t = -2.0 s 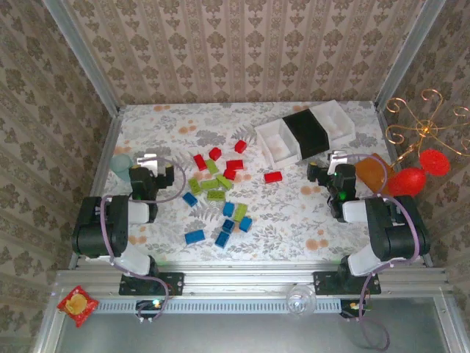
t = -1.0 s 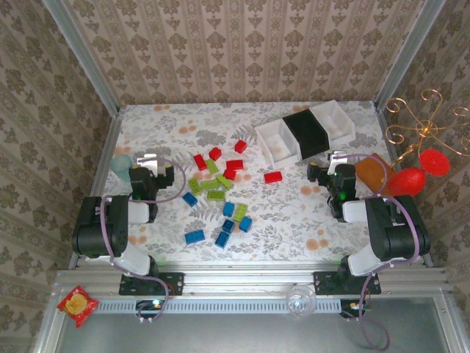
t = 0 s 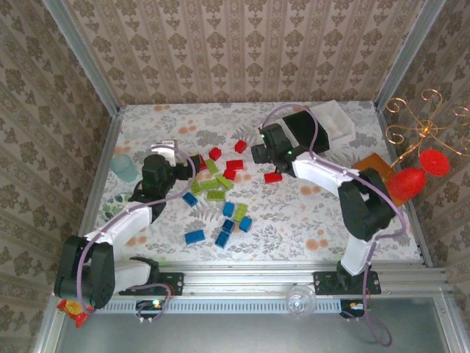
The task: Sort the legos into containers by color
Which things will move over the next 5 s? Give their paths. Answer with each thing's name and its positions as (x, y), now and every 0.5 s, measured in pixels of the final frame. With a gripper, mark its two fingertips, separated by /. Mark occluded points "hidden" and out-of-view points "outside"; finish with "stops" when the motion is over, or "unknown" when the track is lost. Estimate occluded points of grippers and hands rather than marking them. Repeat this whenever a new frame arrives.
white and black three-bin tray: (305, 134) (304, 133) (289, 132) (283, 132) stops
long red brick: (272, 177) (272, 177) (272, 177) (272, 177) (272, 177) hidden hidden hidden hidden hidden (310, 138)
robot's left gripper: (171, 154)/(195, 155) (173, 155)/(198, 156) (170, 156)/(196, 156) (171, 160)/(196, 160) (191, 165)/(214, 168) (197, 164)/(220, 168) (199, 164)/(222, 168) (201, 161)/(224, 166) (192, 163)/(216, 166) (174, 175)/(198, 174) (173, 175)/(197, 173)
robot's right gripper: (259, 150)/(278, 145) (262, 148)/(267, 147) (242, 140)/(246, 140) (242, 146)/(257, 144) (262, 175)/(286, 171) (267, 178)/(279, 175) (301, 128)/(314, 131) (307, 117)/(321, 121) (287, 132)/(307, 135) (239, 193)/(256, 186) (229, 192)/(241, 187)

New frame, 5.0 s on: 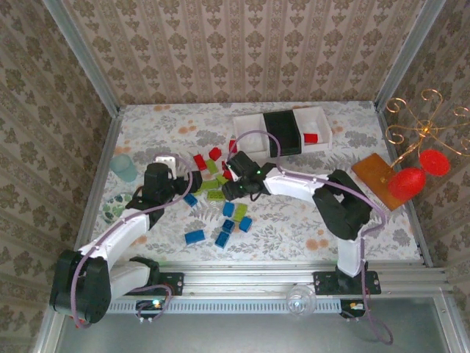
green brick: (224, 182) hidden (241, 174) (266, 144) (275, 132) (274, 132) (274, 132) hidden hidden (274, 132) (274, 132)
small blue brick: (245, 224) (245, 224) (245, 224) (245, 224) (245, 224) (245, 224) hidden hidden (246, 136) (250, 132) (250, 132)
robot's left gripper: (173, 175)/(197, 173) (172, 174)/(196, 173) (173, 174)/(197, 173) (181, 174)/(205, 175) (183, 173)/(207, 174) (174, 176)/(198, 175) (174, 175)/(198, 175) (175, 176)/(199, 175) (176, 175)/(200, 175) (173, 179)/(197, 179) (167, 187)/(191, 185)
robot's right gripper: (228, 192)/(240, 187) (221, 184)/(228, 181) (242, 176)/(247, 174) (276, 123)/(283, 124) (265, 145)/(279, 145) (241, 234)/(253, 218) (242, 229)/(248, 221) (250, 155)/(259, 153) (242, 127)/(255, 128) (237, 158)/(253, 153) (225, 200)/(239, 189)

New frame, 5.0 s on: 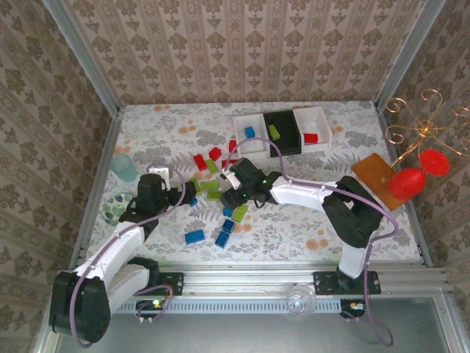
small blue brick: (228, 209) hidden hidden hidden (246, 140) (252, 139) (256, 139) stops
green brick: (216, 196) (216, 196) (216, 196) (216, 196) (216, 196) (216, 196) (216, 196) (215, 196) (223, 200) (269, 158) (305, 126)
robot's left gripper: (167, 187)/(191, 185) (167, 187)/(191, 185) (167, 187)/(191, 184) (172, 184)/(195, 182) (181, 178)/(204, 178) (173, 179)/(196, 177) (166, 186)/(190, 182) (161, 189)/(184, 184) (161, 188)/(184, 183) (180, 180)/(203, 178) (196, 177)/(219, 177)
robot's right gripper: (225, 200)/(239, 188) (223, 212)/(233, 199) (235, 203)/(242, 195) (247, 164)/(256, 160) (242, 123)/(255, 123) (234, 160)/(250, 155) (217, 203)/(232, 191) (213, 203)/(223, 190) (220, 204)/(224, 198) (271, 152)/(278, 151) (307, 123)/(314, 125)

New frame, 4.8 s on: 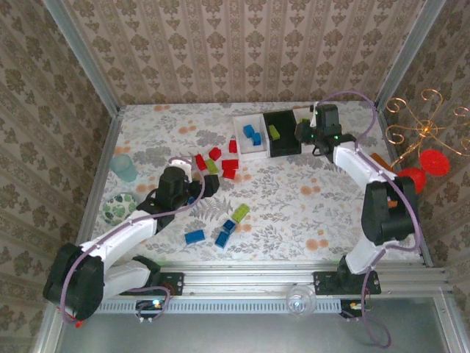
green brick: (305, 126) hidden hidden hidden (284, 134) stops
robot's left gripper: (192, 177)/(215, 177) (196, 176)/(219, 177) (196, 176)/(219, 178) (196, 176)/(219, 178) (192, 174)/(215, 176) (171, 178)/(194, 175) (172, 179)/(195, 176) (178, 186)/(200, 185) (179, 187)/(200, 186) (179, 188)/(200, 186) (183, 188)/(204, 188)
robot's right gripper: (300, 130)/(307, 131) (311, 126)/(318, 127) (311, 127)/(318, 128) (284, 121)/(291, 121) (276, 131)/(291, 130) (232, 180)/(248, 174) (221, 173)/(237, 170) (223, 174)/(239, 171) (224, 172)/(238, 171) (247, 173)/(257, 173) (293, 135)/(303, 139)

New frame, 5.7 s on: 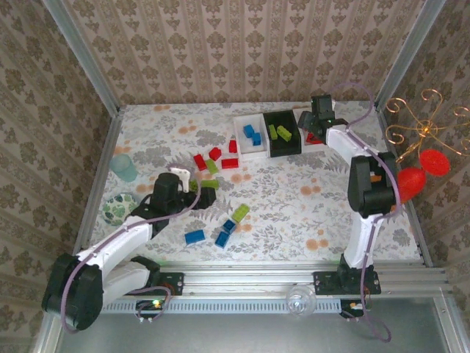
small blue brick: (229, 226) hidden hidden hidden hidden (250, 149) stops
green brick: (240, 213) (240, 213) (240, 213) (240, 213) (240, 213) (240, 213) (240, 213) (245, 205) (255, 191) (272, 165) (286, 145)
robot's left gripper: (191, 189)/(213, 191) (218, 215)/(236, 227) (228, 223)/(235, 230) (229, 177)/(236, 180) (248, 128)/(257, 131) (229, 145)/(247, 154) (236, 201)/(251, 216) (237, 211)/(244, 218) (254, 161)/(260, 165) (276, 128)/(283, 132) (269, 131)/(281, 138)
robot's right gripper: (305, 121)/(321, 126) (297, 138)/(315, 142) (296, 143)/(313, 147) (297, 148)/(314, 153) (286, 159)/(303, 162) (289, 165)/(308, 167) (297, 169)/(320, 170) (297, 169)/(320, 170) (301, 171)/(324, 172) stops

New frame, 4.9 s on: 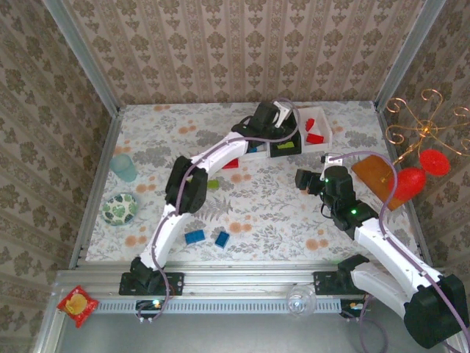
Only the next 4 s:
green brick: hidden hidden hidden (195, 186) hidden hidden hidden hidden (279, 140)
robot's left gripper: (276, 125)/(288, 132) (210, 158)/(227, 163) (187, 180)/(205, 181) (185, 185)/(199, 185) (187, 184)/(194, 184) (234, 146)/(241, 148) (274, 131)/(281, 134) (273, 127)/(284, 133) (209, 154)/(227, 160)
robot's right gripper: (302, 171)/(324, 173) (279, 176)/(301, 174) (275, 179)/(296, 176) (276, 179)/(297, 176) (276, 179)/(297, 176) (294, 176)/(316, 176) (298, 176)/(320, 177) (297, 176)/(319, 178) (280, 183)/(301, 180)

